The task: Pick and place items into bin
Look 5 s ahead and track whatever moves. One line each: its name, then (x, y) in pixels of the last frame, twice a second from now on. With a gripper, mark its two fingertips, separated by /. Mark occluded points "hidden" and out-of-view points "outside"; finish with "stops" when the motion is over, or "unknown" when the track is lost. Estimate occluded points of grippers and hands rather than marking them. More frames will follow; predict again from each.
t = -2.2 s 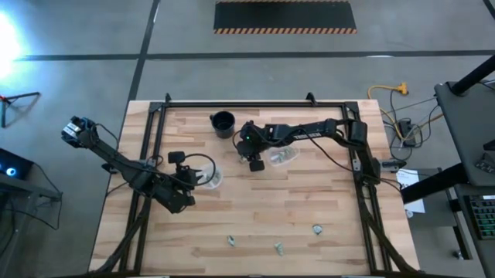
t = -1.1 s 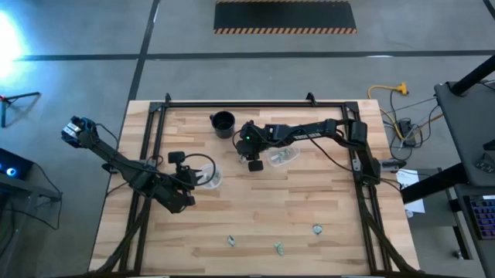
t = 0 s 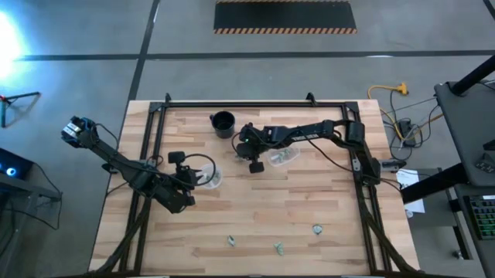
small silver metal bracket: (241, 158) (242, 150) hidden hidden hidden hidden (279, 150) stops
robot's left gripper: (201, 171)/(202, 175) (201, 171)/(202, 175) (201, 171)/(201, 174) (202, 170)/(202, 173) (202, 170)/(203, 173) (208, 176)/(209, 180) (224, 214)/(223, 217) (233, 232)/(231, 235) (235, 238)/(234, 241) stops
robot's right gripper: (242, 156)/(242, 156) (244, 149)/(244, 149) (267, 148)/(267, 148) (283, 151)/(283, 151) (284, 153)/(284, 151) (283, 159)/(283, 153) (291, 168)/(291, 163) (292, 170)/(292, 166) stops

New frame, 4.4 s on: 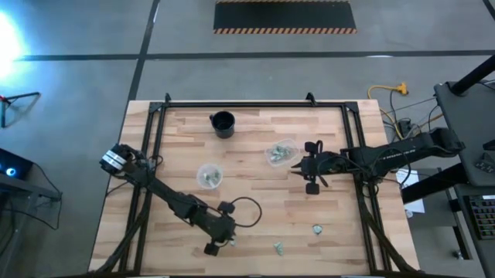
small silver metal bracket: (230, 241) (230, 242) (230, 242) (230, 243) (230, 242) (229, 242) (229, 242) (230, 242) (230, 242) (231, 240) (230, 222)
robot's left gripper: (235, 236)/(234, 239) (234, 237)/(233, 240) (234, 238)/(233, 241) (233, 240)/(231, 243) (233, 238)/(231, 243) (231, 237)/(228, 245) (232, 238)/(228, 246) (232, 239)/(228, 247) (231, 240)/(229, 245) (230, 242)/(229, 243) (231, 223)/(231, 223)

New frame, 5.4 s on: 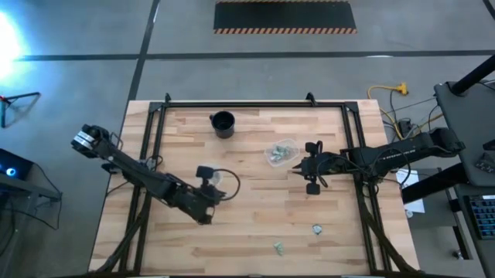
small silver metal bracket: (223, 194) (219, 185) (215, 177) (215, 176) (214, 177) hidden hidden hidden hidden hidden hidden
robot's left gripper: (225, 194)/(225, 195) (217, 184)/(217, 184) (208, 176)/(208, 176) (209, 176)/(209, 176) (209, 174)/(209, 178) (217, 176)/(217, 180) (224, 174)/(225, 177) stops
robot's right gripper: (293, 172)/(293, 169) (293, 172)/(293, 169) (293, 172)/(293, 169) (293, 172)/(293, 169) (293, 172)/(293, 169) (294, 177)/(293, 175) (310, 198)/(310, 195) (318, 218)/(318, 215) (318, 232)/(318, 229) (319, 238)/(319, 230) (320, 236)/(320, 227)

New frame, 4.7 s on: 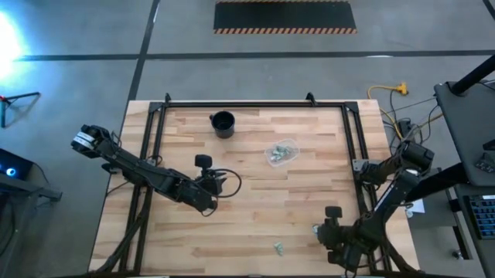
square silver metal bracket: (317, 229) (317, 229) (317, 229) (318, 228) (319, 226) (311, 199) (303, 172) (295, 159) (288, 154) (282, 149) (282, 150)
robot's right gripper: (320, 238)/(320, 229) (320, 235)/(320, 226) (320, 233)/(319, 227) (320, 230)/(320, 228) (320, 226)/(320, 226) (313, 208)/(313, 208) (301, 174)/(301, 174) (297, 150)/(297, 150) (284, 153)/(284, 153) (285, 150)/(285, 150) (284, 152)/(285, 148)

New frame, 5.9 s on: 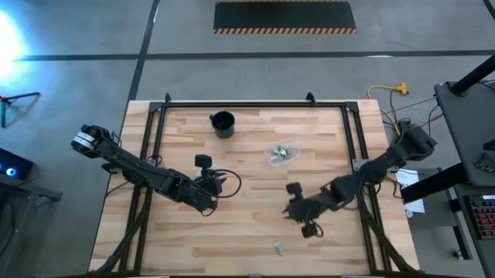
greenish metal bracket: (279, 249) (279, 249) (279, 249) (279, 249) (280, 249) (281, 250) (282, 248) (282, 217) (280, 179) hidden hidden
robot's right gripper: (284, 216)/(283, 213) (283, 238)/(282, 235) (281, 247)/(279, 243) (282, 252)/(280, 247) (280, 255)/(277, 248) (281, 257)/(278, 250) (281, 252)/(280, 250) (282, 233)/(282, 233) (276, 180)/(277, 179) (276, 156)/(276, 156) (279, 151)/(279, 151)

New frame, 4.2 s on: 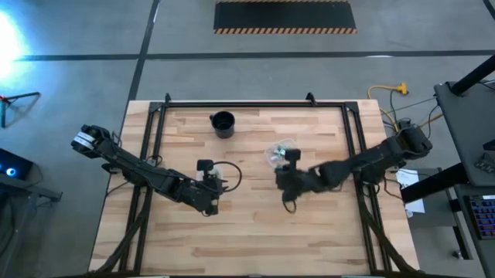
greenish metal bracket: (278, 168) hidden hidden (276, 155) stops
robot's left gripper: (227, 182)/(227, 185) (227, 182)/(227, 185) (227, 182)/(227, 185) (229, 182)/(229, 186) (232, 166)/(233, 169) (214, 144)/(214, 148) (200, 145)/(201, 149) (195, 146)/(196, 150) (188, 145)/(189, 149) stops
robot's right gripper: (275, 170)/(275, 170) (277, 155)/(277, 154) (279, 151)/(279, 149) (276, 150)/(278, 143) (286, 153)/(287, 146) (300, 149)/(301, 142) (306, 151)/(307, 145) (306, 152)/(307, 146) (312, 149)/(313, 143) (318, 148)/(319, 142) (314, 152)/(315, 147)

